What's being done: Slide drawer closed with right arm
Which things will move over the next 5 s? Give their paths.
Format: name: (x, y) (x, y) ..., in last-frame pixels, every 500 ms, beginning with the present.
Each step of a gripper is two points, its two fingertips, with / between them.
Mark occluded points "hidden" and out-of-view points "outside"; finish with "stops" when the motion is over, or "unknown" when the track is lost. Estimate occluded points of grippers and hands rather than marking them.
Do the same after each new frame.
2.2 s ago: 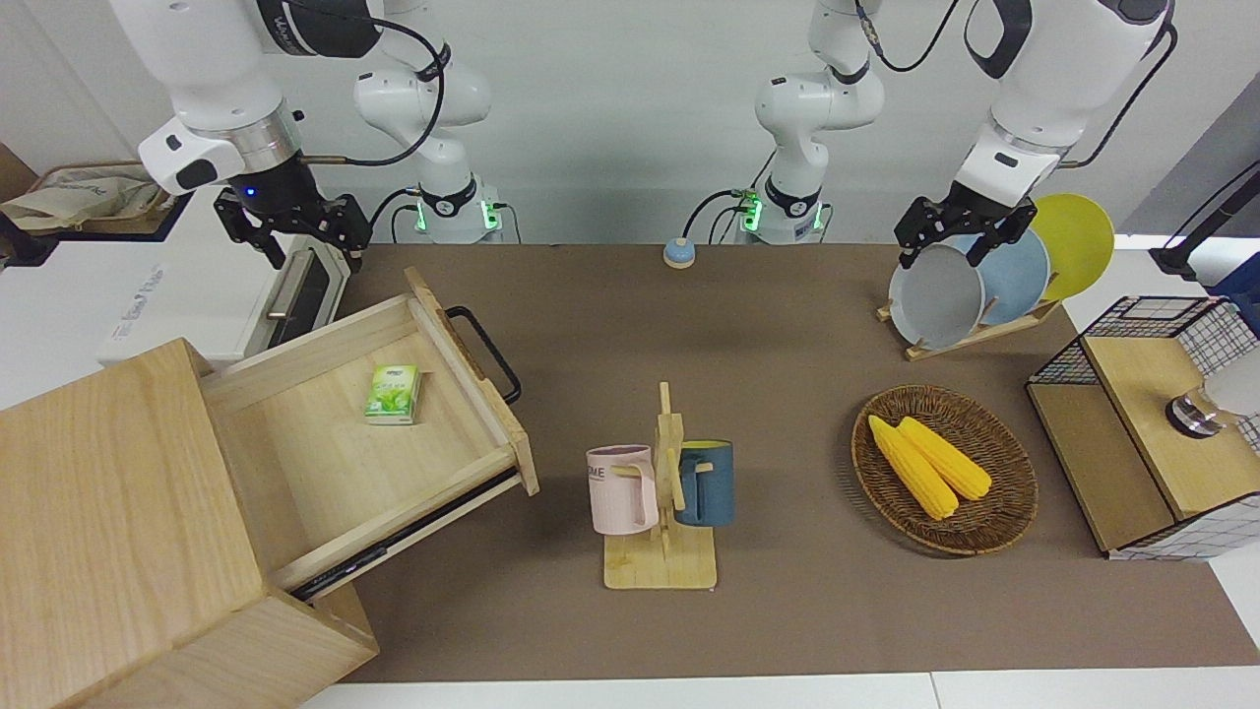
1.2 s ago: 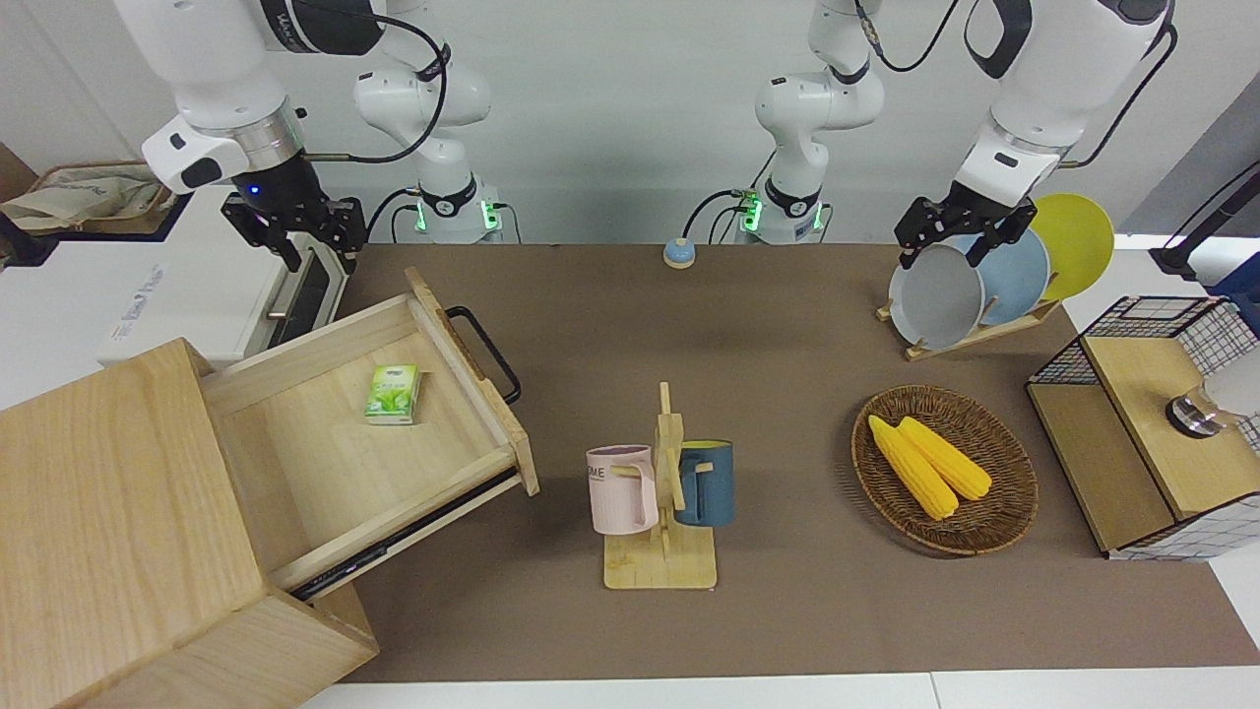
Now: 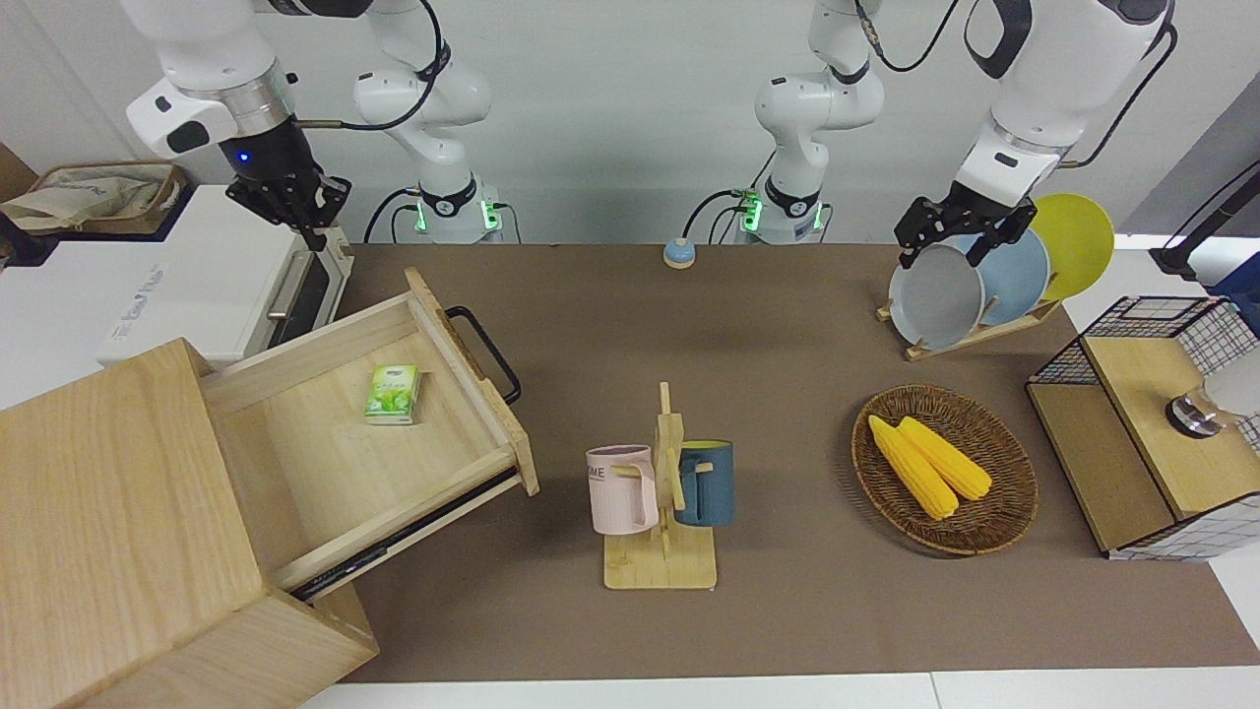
robot's right gripper: (319, 245)/(319, 245) (392, 228)/(393, 228) (488, 237)/(489, 238) (574, 283)/(574, 283) (595, 305)/(595, 306) (595, 310)/(596, 310) (592, 314)/(593, 314) (589, 331)/(590, 331) (565, 344)/(566, 344) (543, 356)/(543, 356) (538, 371)/(539, 371)

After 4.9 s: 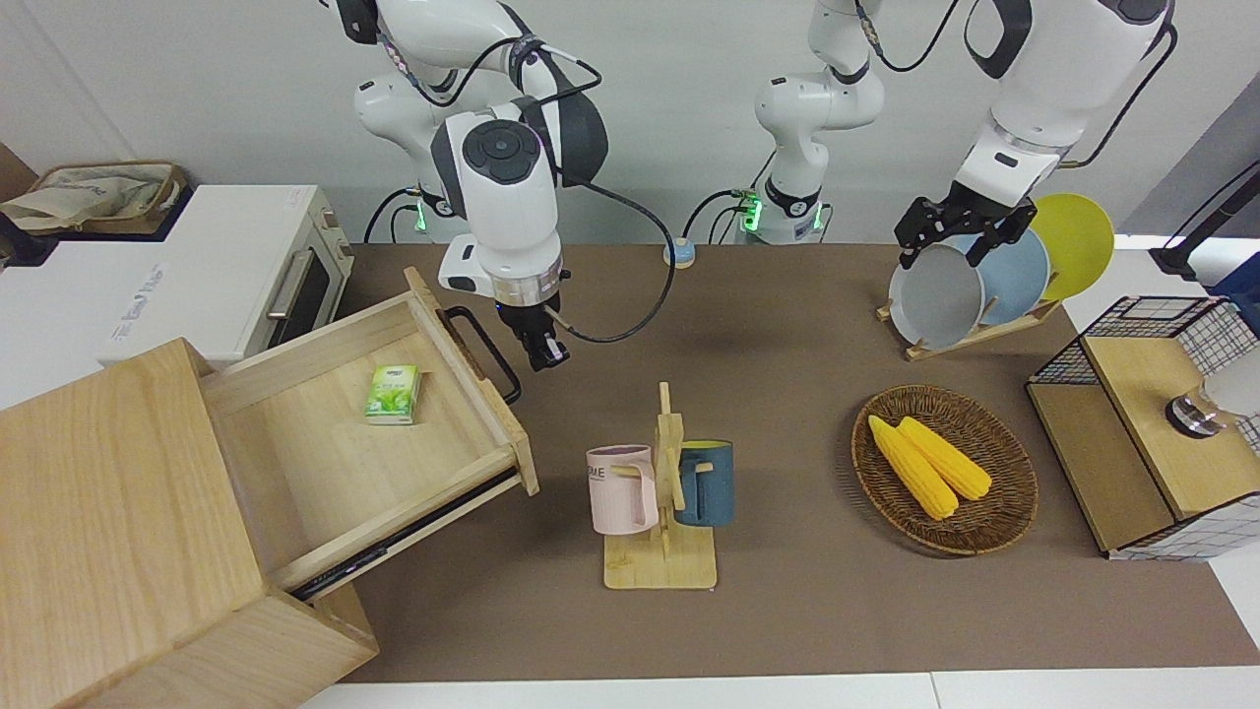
wooden drawer with black handle: (360, 427) (359, 428) (337, 438) (299, 458) (266, 476) (233, 493) (201, 511) (172, 526) (160, 532) stops
small green box: (392, 394) (390, 394) (369, 404) (328, 423) (294, 439) (259, 456) (234, 469) hidden hidden hidden hidden
robot's right gripper: (540, 366)/(540, 367) (525, 380)/(525, 380) (502, 394)/(502, 395) (463, 410)/(463, 410) (427, 420)/(428, 421) (392, 428)/(392, 428) (362, 437)/(362, 438) (337, 448)/(338, 448) (318, 449)/(318, 450) stops

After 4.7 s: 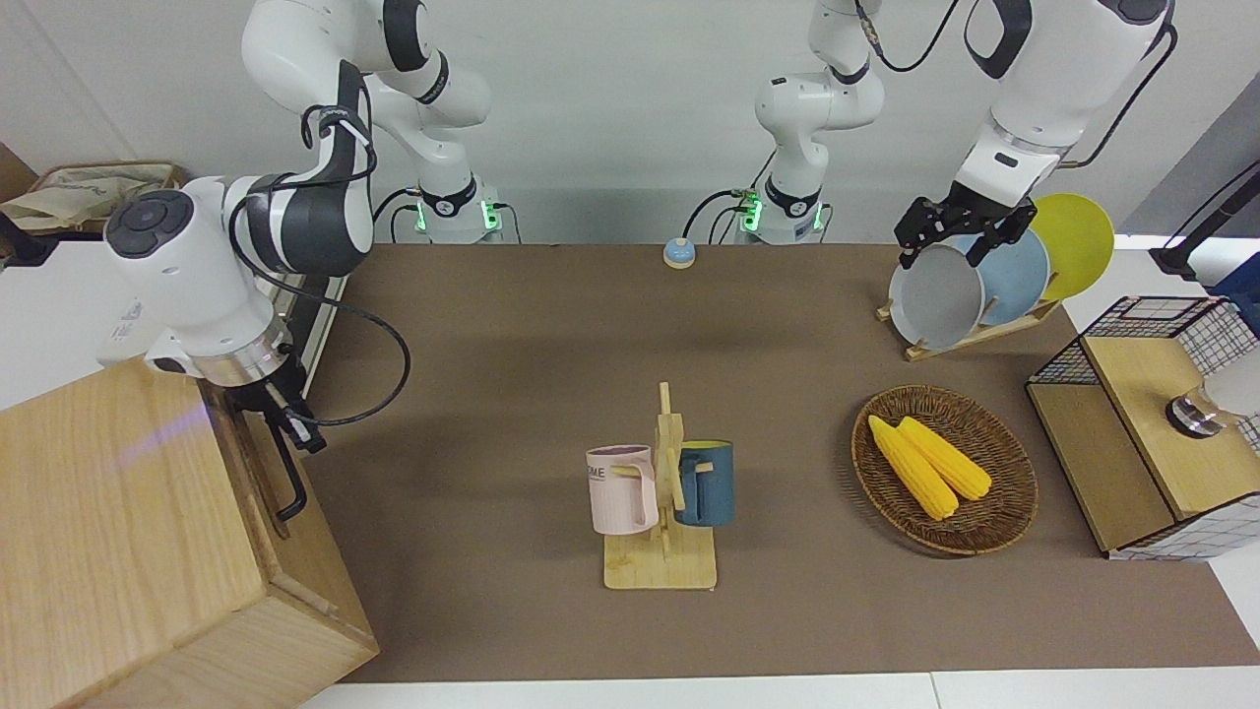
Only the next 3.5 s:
robot's right gripper: (318, 449)/(318, 449) (324, 448)/(324, 448) (397, 397)/(397, 398) (403, 305)/(404, 305) (360, 272)/(361, 272) (322, 271)/(323, 271) (305, 274)/(337, 273) (272, 273)/(344, 271)

